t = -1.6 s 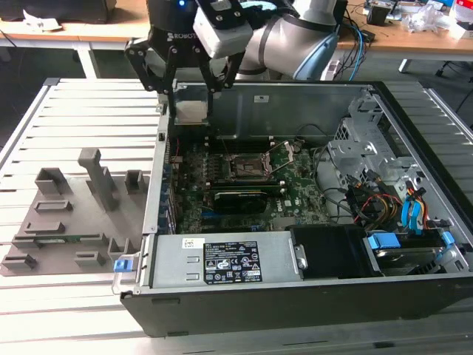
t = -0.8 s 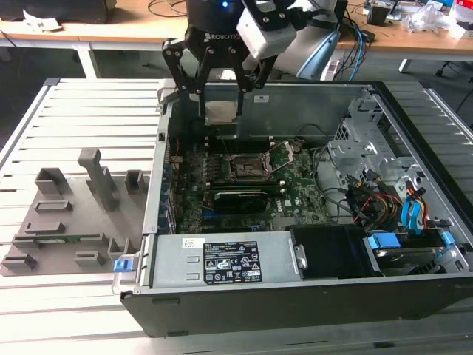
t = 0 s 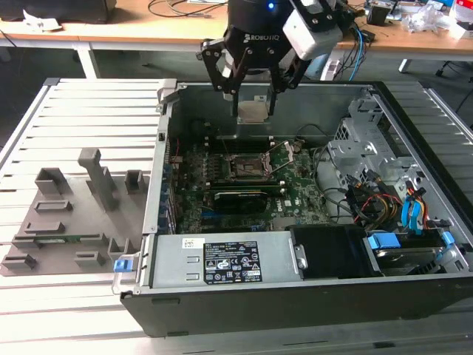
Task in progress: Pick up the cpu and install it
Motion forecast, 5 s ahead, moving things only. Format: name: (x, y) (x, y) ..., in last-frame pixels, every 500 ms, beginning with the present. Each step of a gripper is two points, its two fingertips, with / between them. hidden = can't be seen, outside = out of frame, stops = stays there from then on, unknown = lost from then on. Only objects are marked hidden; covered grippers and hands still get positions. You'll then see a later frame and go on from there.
silver square CPU: (252, 112) (267, 112) (282, 112) (297, 112) (311, 112) (323, 112) (323, 113) (320, 116) (315, 124) (310, 131) (308, 133)
gripper: (264, 123)/(235, 125) (278, 122)/(250, 124) (291, 122)/(263, 124) (308, 122)/(280, 123) (326, 121)/(298, 123) (333, 120)/(306, 122) (332, 121)/(304, 122) (327, 126)/(299, 128) (323, 133)/(296, 135) (318, 139)/(292, 140) (316, 141)/(290, 143)

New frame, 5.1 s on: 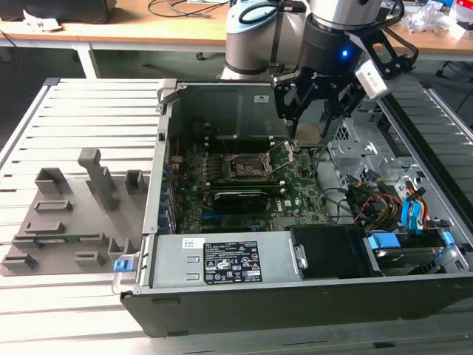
silver square CPU: (307, 134) (302, 135) (291, 133) (276, 129) (269, 129) (265, 127) stops
gripper: (316, 142)/(290, 143) (313, 144)/(288, 145) (301, 138)/(276, 140) (285, 136)/(260, 137) (279, 136)/(255, 137) (274, 133)/(251, 134) stops

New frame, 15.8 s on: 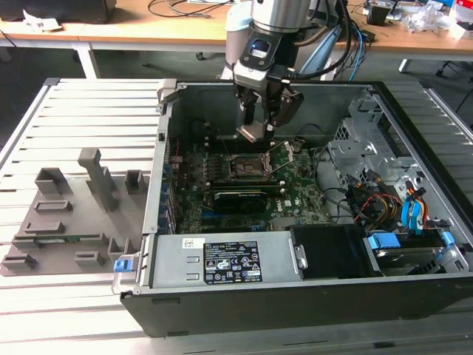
gripper: (264, 145)/(248, 131) (262, 143)/(248, 128) (267, 143)/(253, 129) (269, 143)/(255, 129) stops

